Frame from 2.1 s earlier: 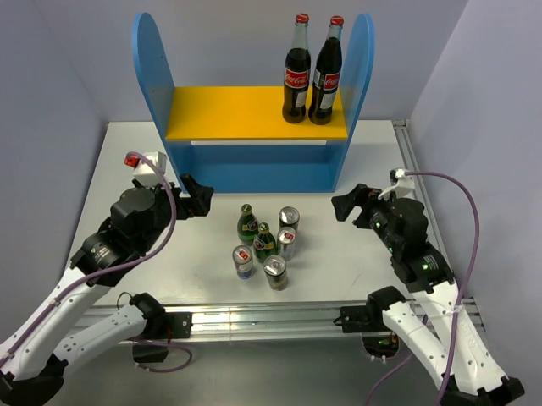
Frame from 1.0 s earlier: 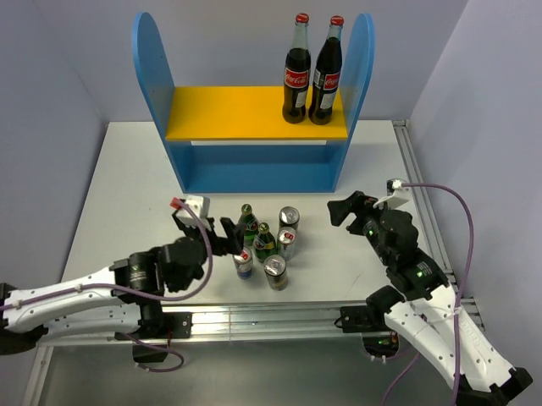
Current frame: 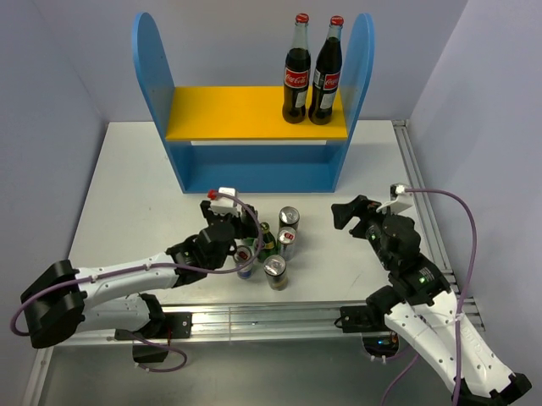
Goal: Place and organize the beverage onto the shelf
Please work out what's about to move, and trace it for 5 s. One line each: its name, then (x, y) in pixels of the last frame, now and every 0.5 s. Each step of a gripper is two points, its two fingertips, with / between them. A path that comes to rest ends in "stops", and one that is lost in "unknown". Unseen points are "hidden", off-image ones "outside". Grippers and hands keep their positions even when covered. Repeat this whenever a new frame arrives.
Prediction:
green glass bottle: (247, 226) (248, 226) (247, 222) (234, 194) (204, 123) (191, 97) stops
robot's left gripper: (228, 208)/(256, 212) (242, 208)/(253, 209) (241, 206)/(251, 208) (231, 174)/(242, 176) (183, 81)/(196, 80) (181, 71)/(192, 71) (175, 71)/(187, 70) (166, 71)/(194, 69) (154, 84)/(191, 80) (179, 165)/(212, 168) (210, 209)/(239, 214)

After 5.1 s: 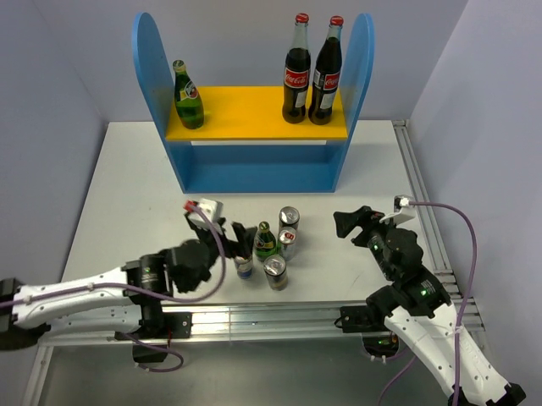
green glass bottle: (265, 243) (265, 243) (265, 243) (266, 242) (264, 232) (241, 174) (221, 118) (225, 103) (218, 97) stops
robot's left gripper: (225, 219)/(256, 226) (250, 225)/(281, 236) (247, 221)/(276, 228) (256, 222)/(270, 224) (258, 218)/(267, 220) (236, 155)/(246, 156) (206, 85)/(218, 85) (218, 76)/(228, 77) (208, 71)/(219, 71) (191, 60)/(228, 59) (198, 83)/(238, 84)

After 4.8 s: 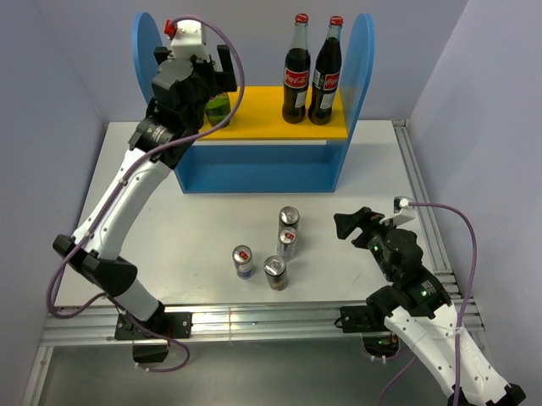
robot's left gripper: (190, 64)/(229, 63) (205, 196)/(240, 201) (214, 246)/(244, 251) (227, 253)/(256, 258) (225, 253)/(254, 257) (237, 248)/(254, 250) (223, 219)/(240, 218) (204, 174)/(220, 171) (201, 162)/(217, 159) (200, 153)/(215, 150) (192, 174)/(208, 170)

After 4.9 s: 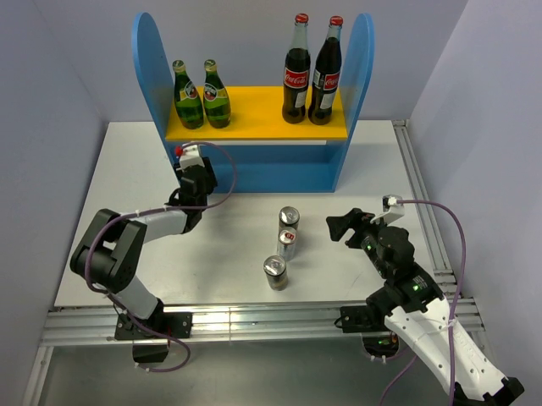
black and yellow can: (275, 272) (275, 272) (275, 272) (275, 272) (275, 272) (275, 272) (275, 272) (275, 272) (284, 274) (296, 276) (307, 276)
robot's left gripper: (193, 173)/(208, 169) (196, 171)/(211, 168) (194, 166)/(209, 162) (188, 168)/(214, 161) (187, 175)/(214, 170) (199, 184)/(229, 182) (223, 221)/(251, 228) (230, 243)/(257, 252) (246, 258)/(272, 270) (259, 256)/(285, 268) (272, 248)/(298, 260)

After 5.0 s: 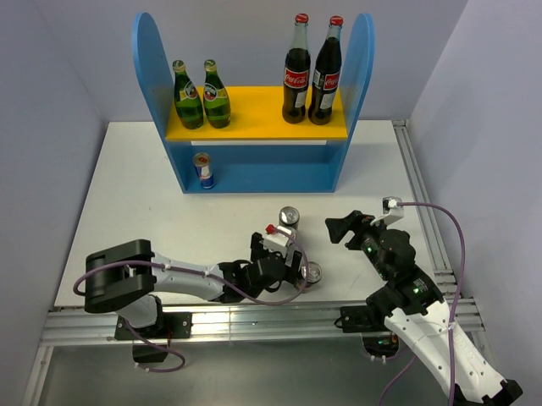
blue and silver can: (286, 243) hidden hidden hidden hidden hidden hidden (224, 168) hidden (224, 168) (224, 168)
robot's left gripper: (272, 248)/(298, 260) (276, 234)/(300, 244) (277, 233)/(293, 239) (236, 207)/(253, 210) (212, 180)/(228, 179) (217, 170)/(232, 168) (215, 166)/(231, 164) (209, 168)/(235, 166) (214, 169)/(243, 167) (192, 205)/(222, 202) (190, 224)/(222, 222)
robot's right gripper: (327, 219)/(349, 222) (327, 219)/(349, 222) (327, 219)/(349, 221) (326, 220)/(348, 222) (323, 221)/(345, 223) (322, 222)/(344, 224) (322, 221)/(344, 223) (322, 221)/(344, 223) (324, 220)/(346, 222) (312, 231)/(336, 232) (293, 271)/(324, 270)

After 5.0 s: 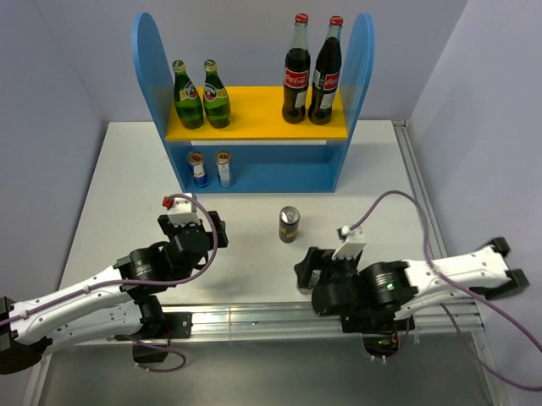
black and yellow can: (310, 279) (308, 280) (307, 279) (309, 275) (312, 272) (316, 258) (323, 241) (331, 241) (336, 236) (329, 219) (323, 198)
black and yellow can: (289, 224) (289, 224) (289, 224) (289, 224) (289, 224) (289, 224) (289, 224) (289, 224) (288, 219) (277, 219) (259, 220)
robot's left gripper: (191, 224)/(223, 222) (192, 226)/(223, 224) (191, 229)/(222, 227) (190, 230)/(221, 227) (191, 229)/(221, 227) (212, 232)/(242, 235) (251, 242)/(277, 255) (277, 219)/(303, 230) (287, 212)/(302, 217) (273, 212)/(290, 218) (255, 210)/(273, 215)
robot's right gripper: (297, 265)/(327, 264) (294, 279)/(325, 279) (296, 284)/(327, 281) (295, 277)/(326, 273) (301, 271)/(321, 267) (306, 260)/(327, 259) (307, 237)/(327, 240) (317, 241)/(336, 245) (323, 235)/(342, 239) (316, 221)/(335, 225) (308, 186)/(326, 191)

